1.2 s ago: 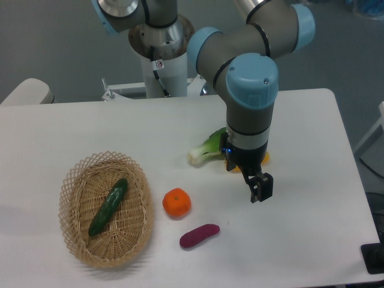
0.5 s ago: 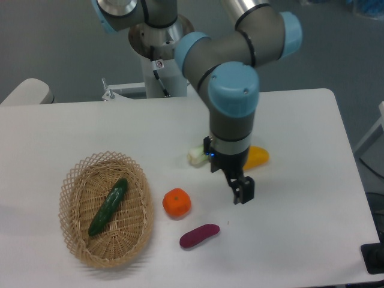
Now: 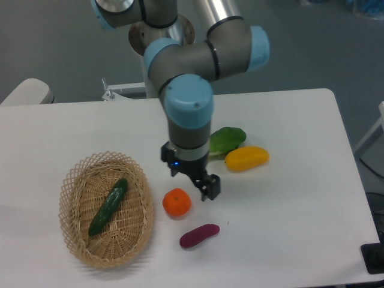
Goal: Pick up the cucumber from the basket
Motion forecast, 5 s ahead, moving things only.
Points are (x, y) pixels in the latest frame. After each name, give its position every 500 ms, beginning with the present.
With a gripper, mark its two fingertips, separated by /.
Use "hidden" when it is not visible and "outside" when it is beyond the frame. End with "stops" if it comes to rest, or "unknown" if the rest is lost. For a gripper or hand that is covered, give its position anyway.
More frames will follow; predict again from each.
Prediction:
dark green cucumber: (108, 207) (108, 207) (108, 207) (108, 207) (108, 207) (108, 207) (108, 207) (113, 214) (118, 222) (160, 217) (211, 209)
gripper: (204, 198)/(177, 174) (169, 197)/(138, 181) (139, 213)/(106, 204) (133, 209)/(103, 198) (129, 206)/(99, 195) (126, 206)/(97, 194) (121, 206)/(102, 199) (117, 207)/(106, 202) (120, 220)/(108, 214) (172, 221)/(159, 213) (228, 210)/(216, 201)

